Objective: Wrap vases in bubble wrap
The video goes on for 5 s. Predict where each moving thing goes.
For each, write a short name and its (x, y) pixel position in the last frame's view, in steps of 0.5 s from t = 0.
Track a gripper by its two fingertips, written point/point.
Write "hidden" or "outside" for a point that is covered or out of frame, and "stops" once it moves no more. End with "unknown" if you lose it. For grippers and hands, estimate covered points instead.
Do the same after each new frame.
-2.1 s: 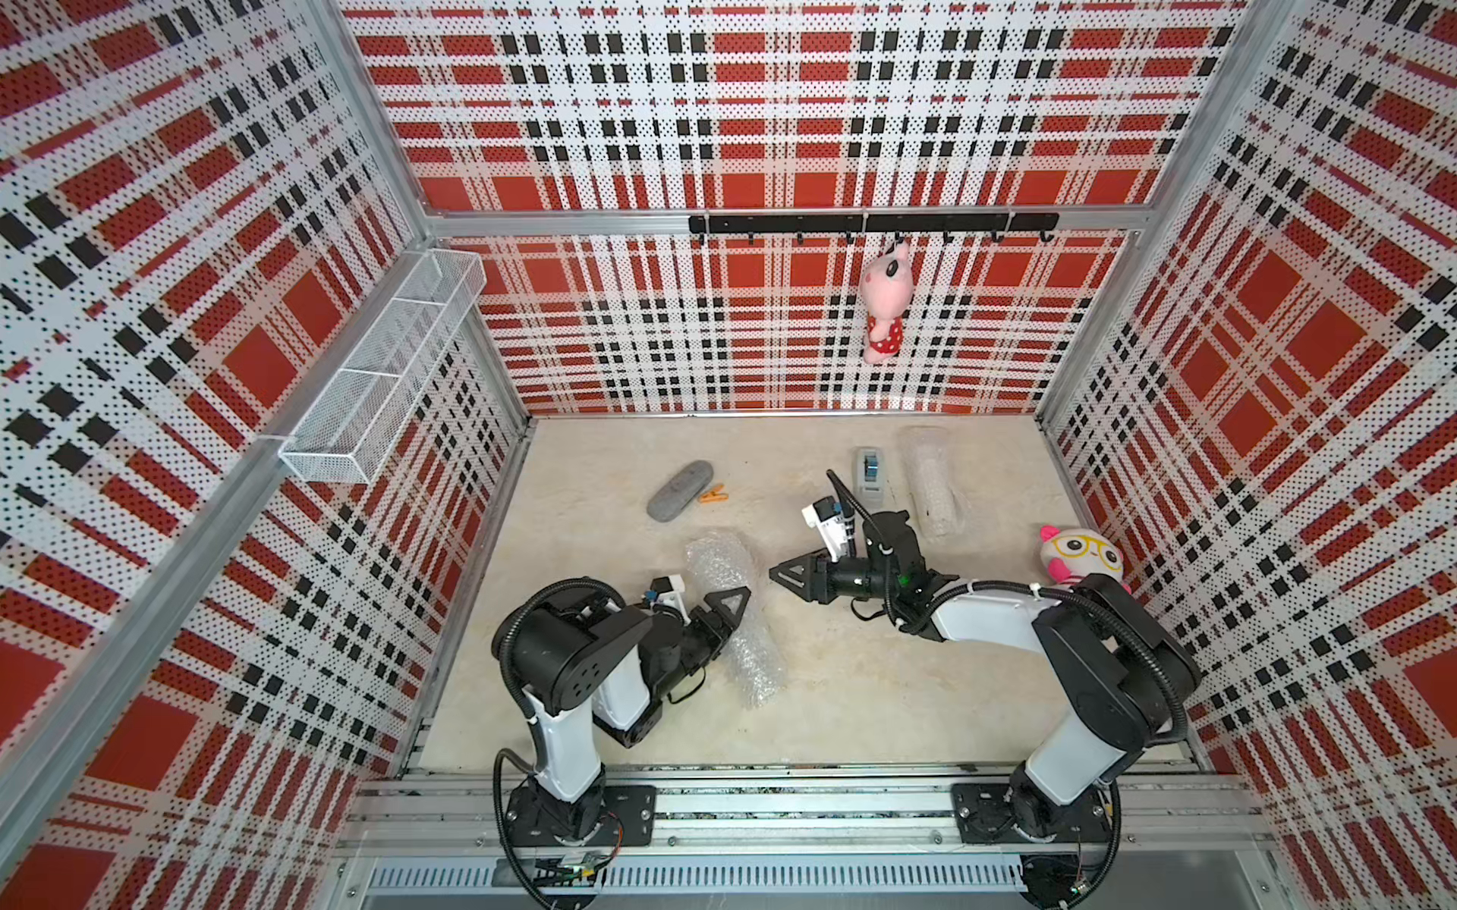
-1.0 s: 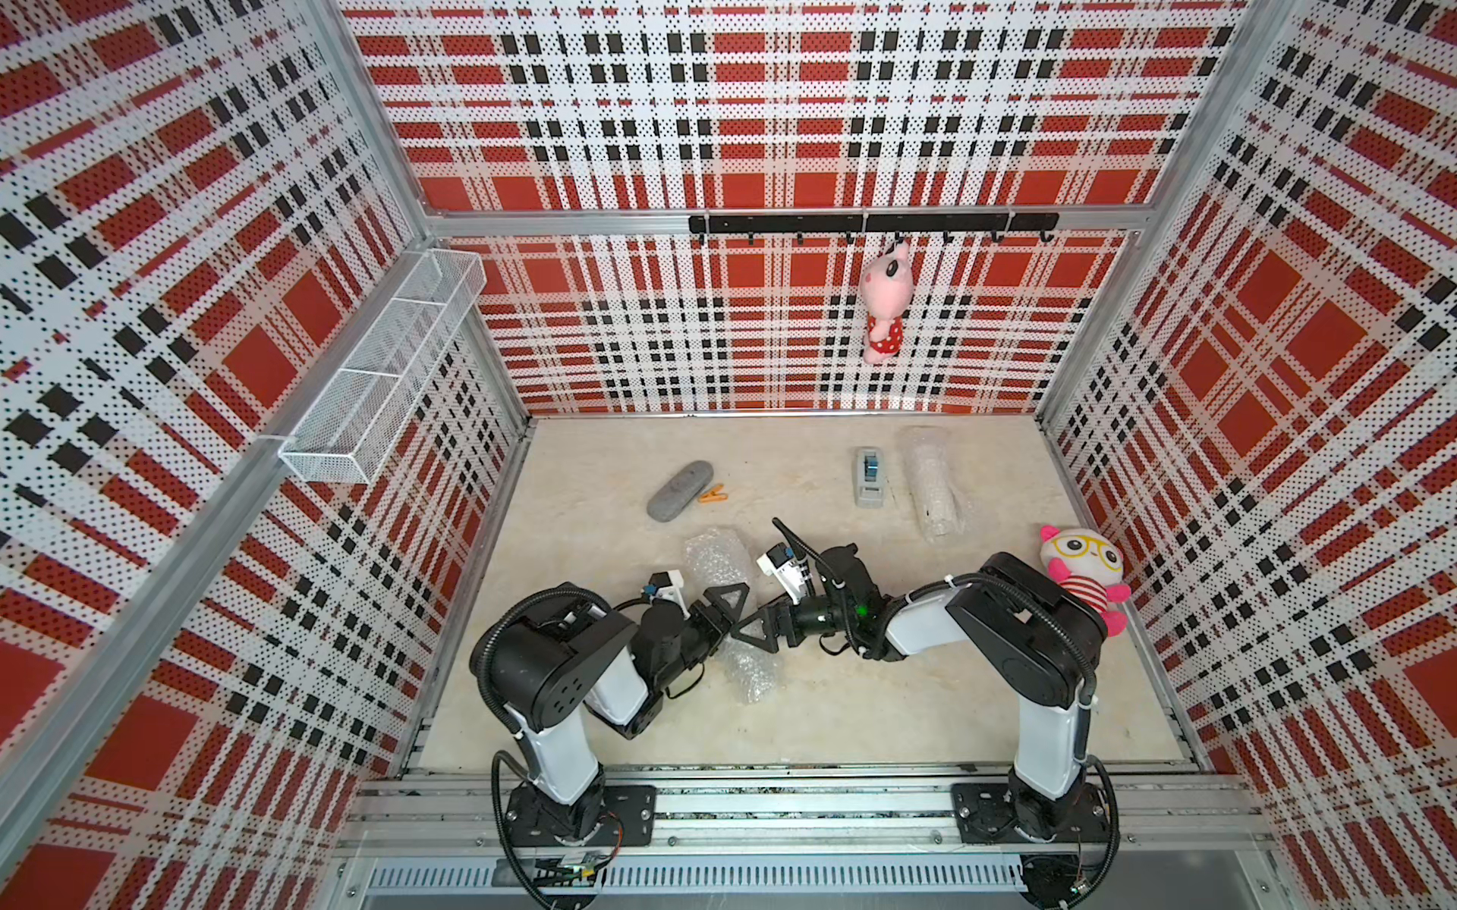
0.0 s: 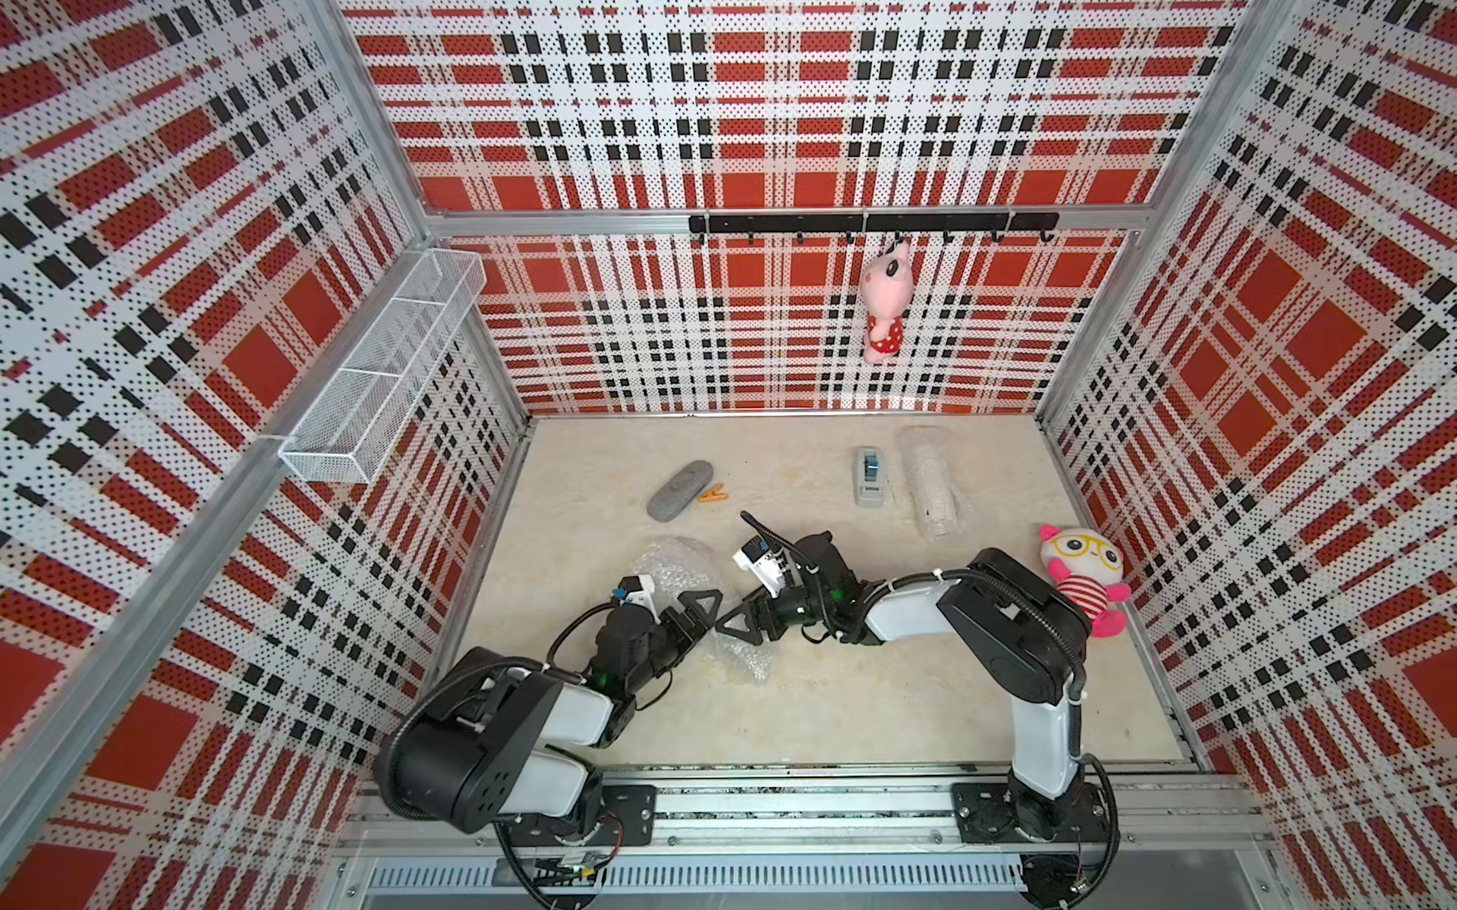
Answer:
robot's right gripper: (719, 626)/(736, 610) (722, 616)/(737, 603) (734, 616)/(755, 601) (782, 533)/(821, 519) (863, 440)/(884, 443) (861, 463)/(879, 467) (858, 471)/(885, 476) (865, 478)/(885, 481) (868, 474)/(889, 478) (863, 478)/(882, 481) (861, 481)/(877, 484)

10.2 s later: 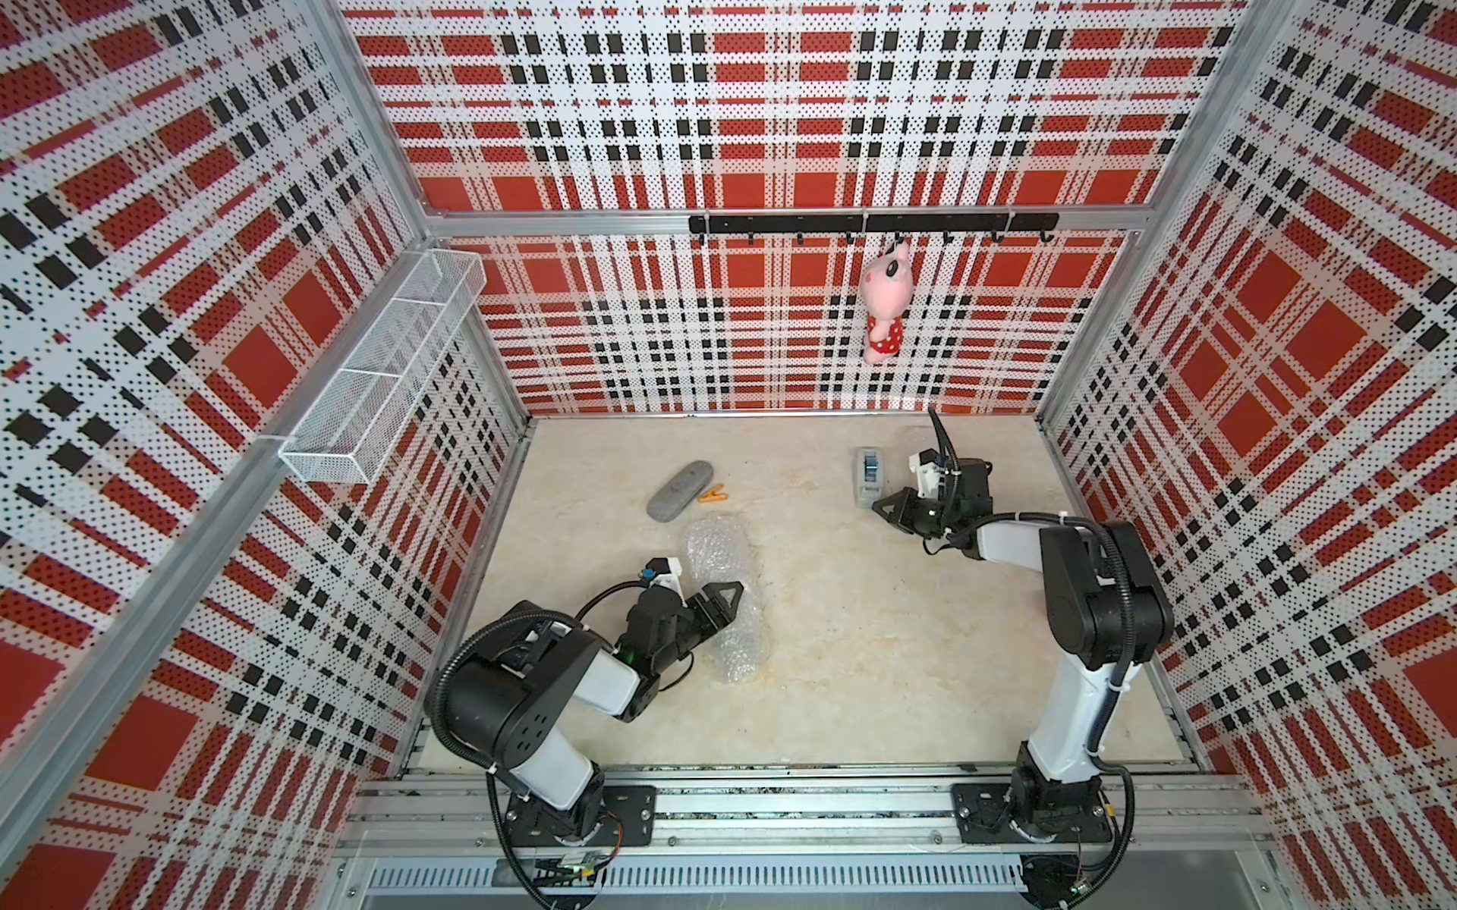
robot's right gripper: (873, 506)/(875, 507) (878, 515)/(879, 515) (903, 511)/(904, 511) (840, 504)/(841, 504) (783, 560)/(784, 560) (766, 573)/(767, 573) (764, 568)/(765, 568) (753, 566)/(754, 566) (749, 563)/(750, 562) (755, 573)/(769, 559) (765, 566)/(786, 549)

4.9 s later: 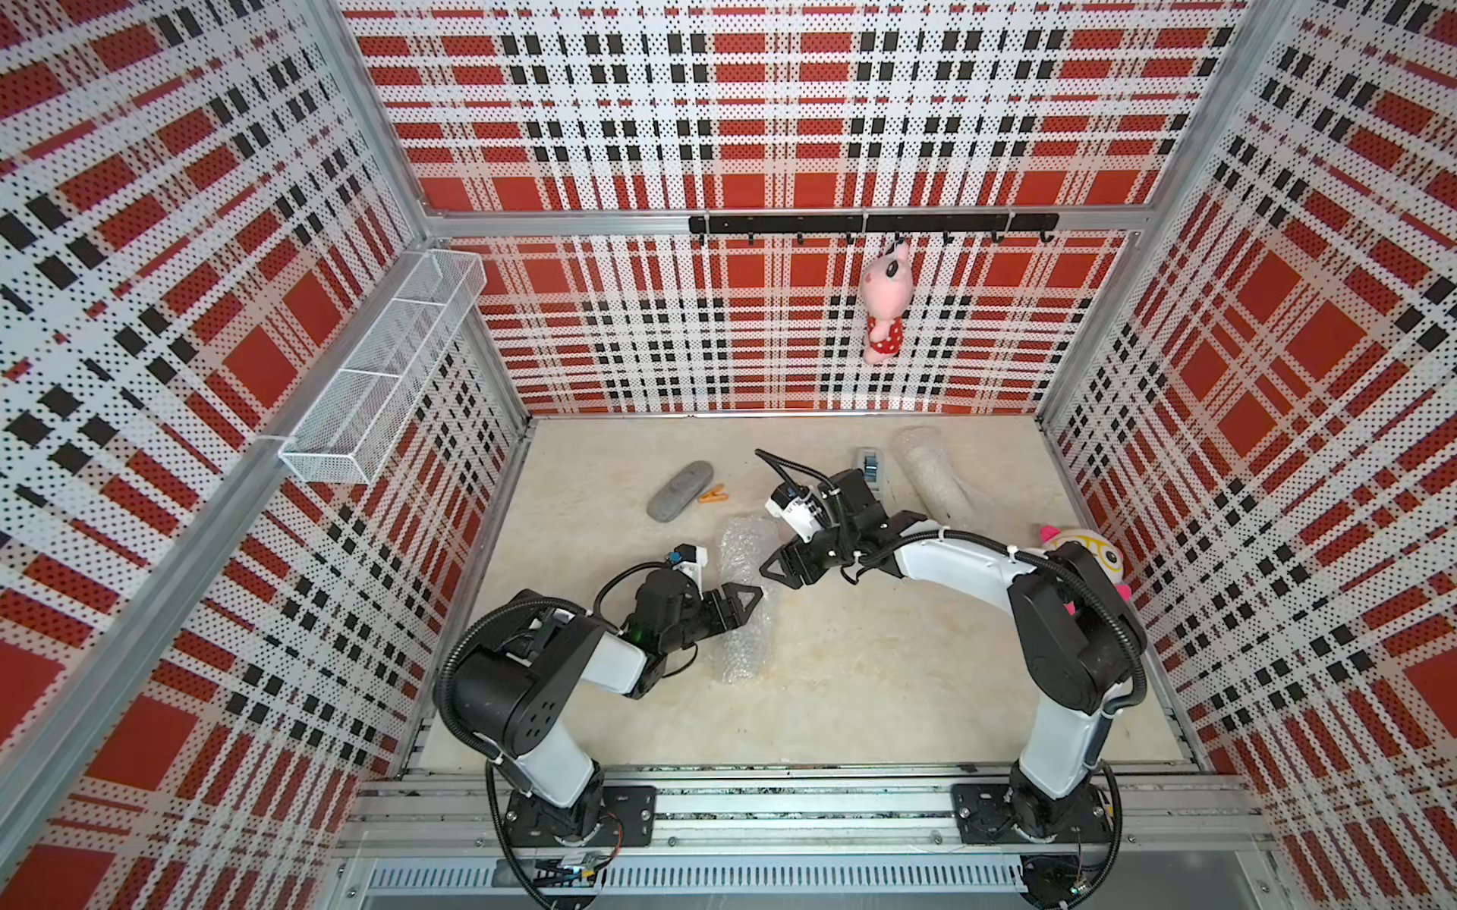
robot's right gripper: (763, 570)/(783, 552) (773, 552)/(777, 549) (765, 578)/(766, 577) (769, 566)/(770, 565) (767, 573)/(767, 572) (743, 545)/(744, 545) (737, 557)/(738, 556) (733, 553)/(733, 552) (740, 550)/(741, 549) (758, 563)/(759, 563) (768, 580)/(769, 580)

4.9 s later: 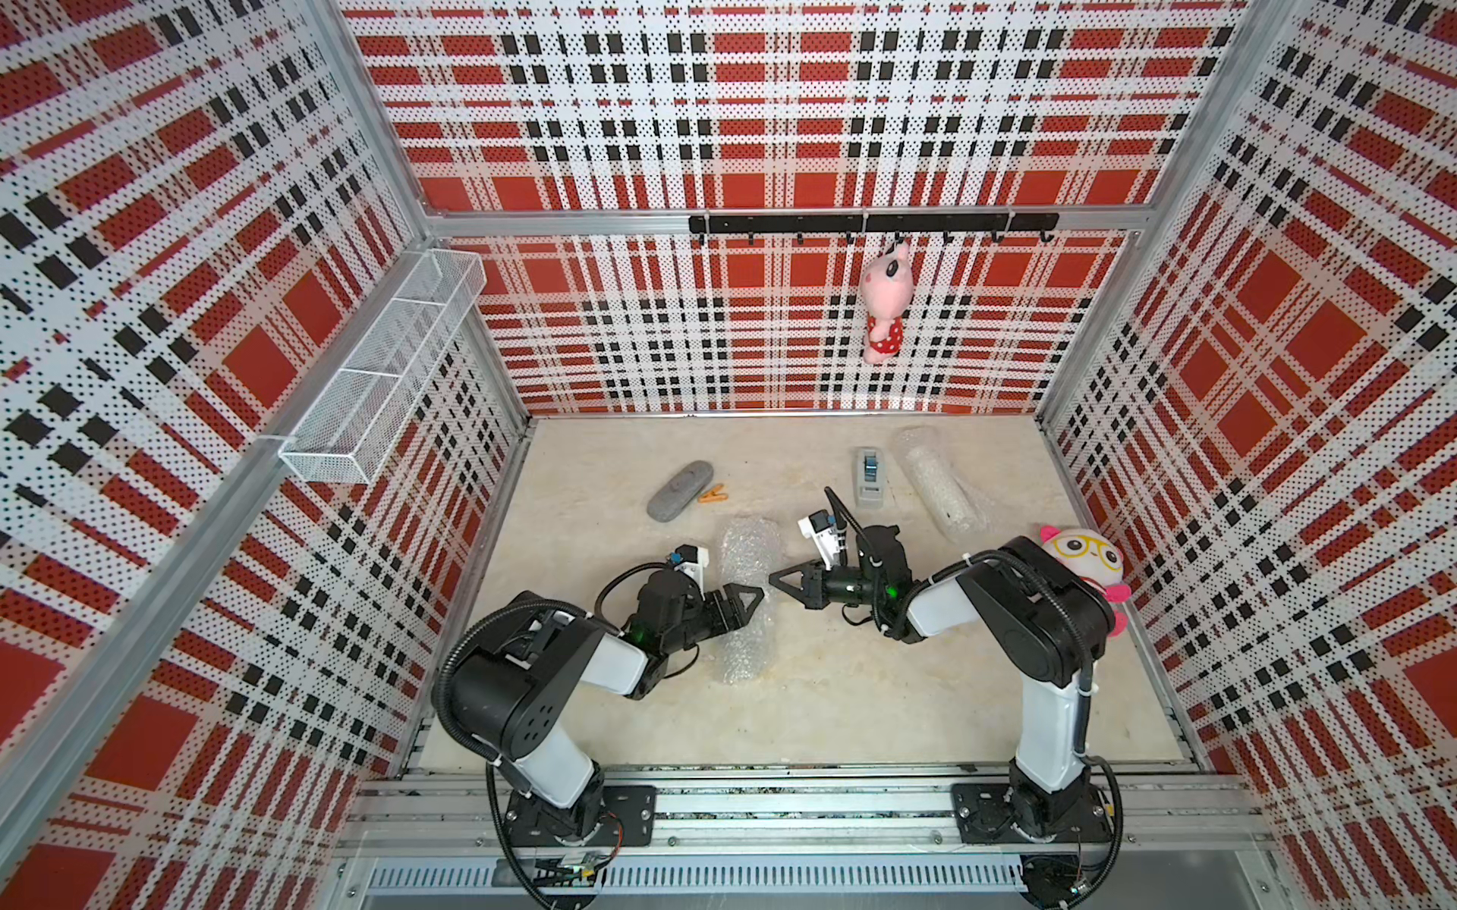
clear bubble-wrapped vase: (742, 596) (752, 588) (774, 530) stops
robot's left gripper: (736, 606)/(763, 596) (738, 601)/(766, 589) (758, 540)/(794, 528) (755, 539)/(802, 528) (743, 519)/(795, 510) (673, 489)/(731, 477) (569, 544)/(620, 512) (549, 542)/(602, 511) (543, 567)/(602, 548) (547, 534)/(605, 516) (550, 535)/(608, 519)
robot's right gripper: (771, 580)/(772, 579) (796, 562)/(809, 559) (847, 555)/(872, 555) (856, 559)/(882, 559) (856, 555)/(883, 555) (918, 501)/(973, 508) (963, 530)/(1022, 535) (980, 528)/(1042, 540) (969, 526)/(1029, 536) stops

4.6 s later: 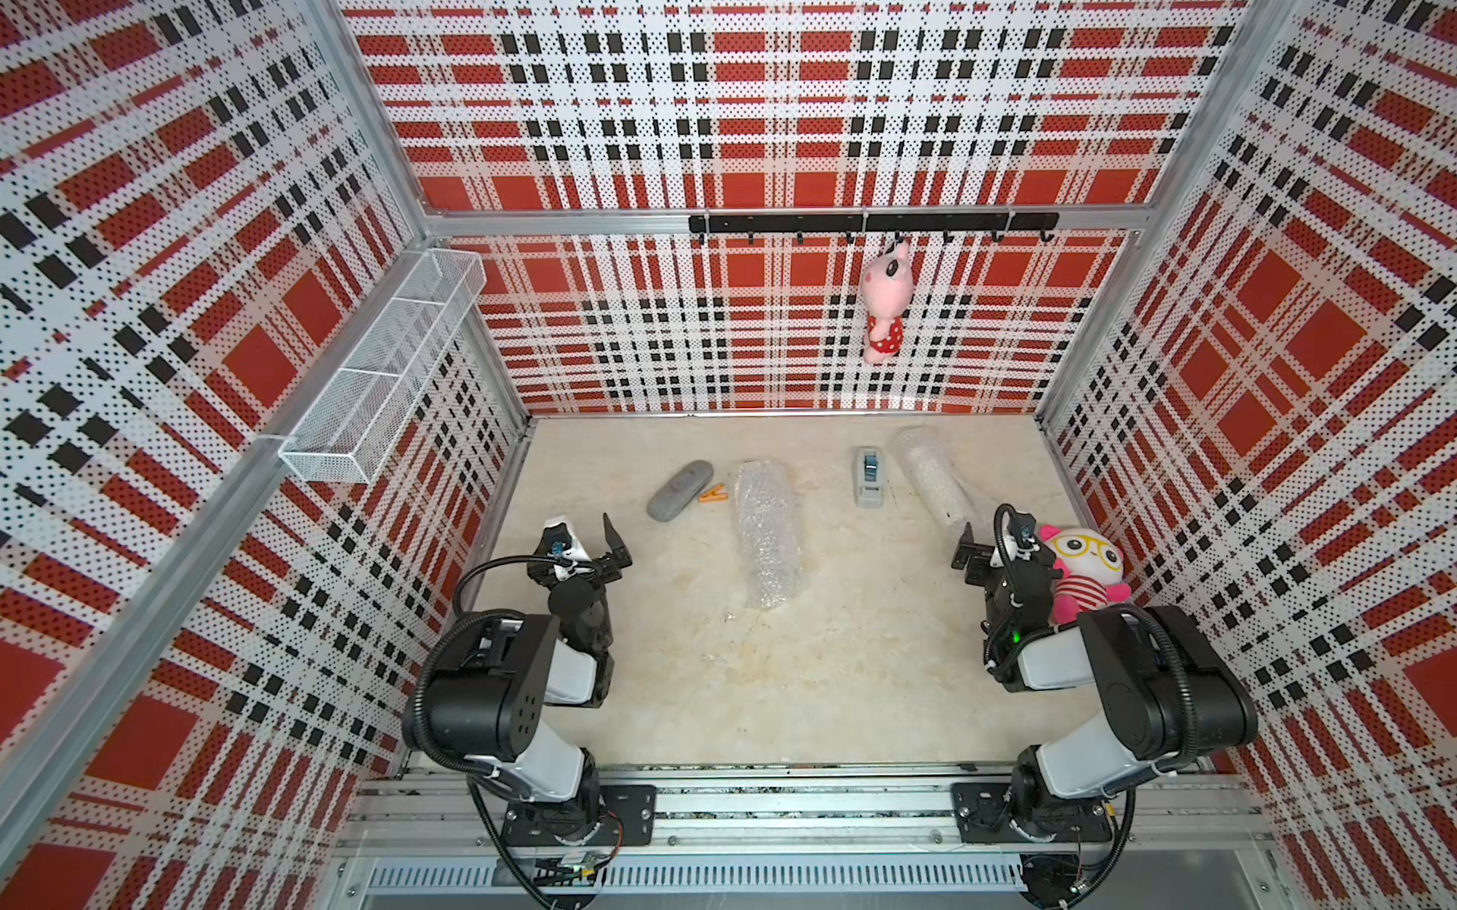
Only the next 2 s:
robot's left gripper: (548, 535)/(606, 517) (551, 535)/(609, 519) (552, 535)/(610, 519) (546, 536)/(605, 518) (557, 565)/(616, 550)

